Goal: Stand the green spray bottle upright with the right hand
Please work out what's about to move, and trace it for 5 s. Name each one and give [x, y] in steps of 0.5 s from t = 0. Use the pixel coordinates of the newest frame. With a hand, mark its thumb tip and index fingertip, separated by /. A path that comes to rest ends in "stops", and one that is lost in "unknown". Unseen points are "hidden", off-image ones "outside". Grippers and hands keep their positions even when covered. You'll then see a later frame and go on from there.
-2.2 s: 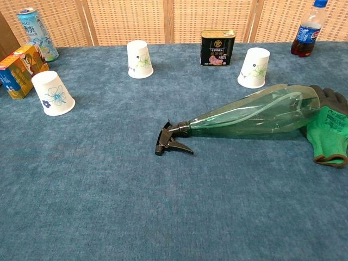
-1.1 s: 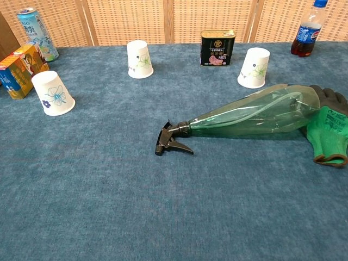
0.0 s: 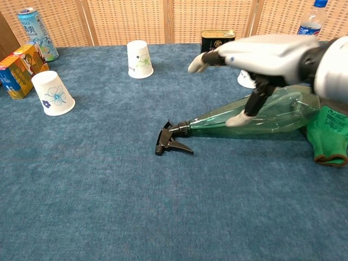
green spray bottle: [250, 115] [250, 115] [250, 115] [250, 115] [251, 118] [248, 115] [237, 89] [239, 51] [238, 40] [234, 44] [244, 54]
right robot hand: [227, 123]/[190, 70] [210, 135]/[179, 90] [220, 139]/[191, 99] [221, 144]/[199, 113] [218, 141]/[203, 116] [211, 132]/[201, 107] [199, 93]/[194, 64] [199, 48]/[202, 16] outside [216, 4]/[231, 0] [232, 14]/[248, 0]

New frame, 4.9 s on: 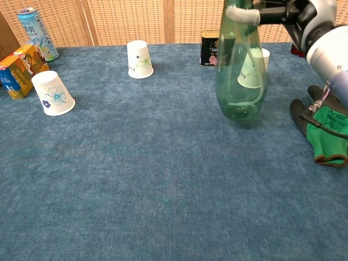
green spray bottle: [241, 53] [257, 60] [268, 60] [269, 60] [267, 63] [269, 63] [271, 62] stops
right robot hand: [227, 12]/[245, 0] [250, 24]/[263, 0] [264, 24]/[278, 0] [266, 24]/[281, 0] [265, 29]/[281, 0] [269, 30]/[284, 1] [273, 31]/[284, 1] [273, 31]/[282, 1] [275, 28]/[279, 2] [282, 17]/[279, 0] [293, 12]/[294, 0]

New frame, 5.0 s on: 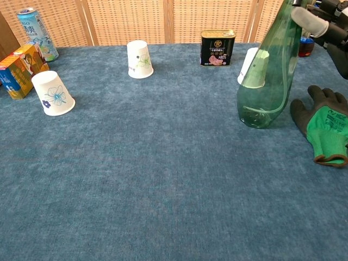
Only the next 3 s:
right robot hand: [293, 12]/[294, 0] [300, 6]/[296, 0] [311, 12]/[302, 3] [330, 22]/[316, 13] [347, 25]/[334, 15] outside outside

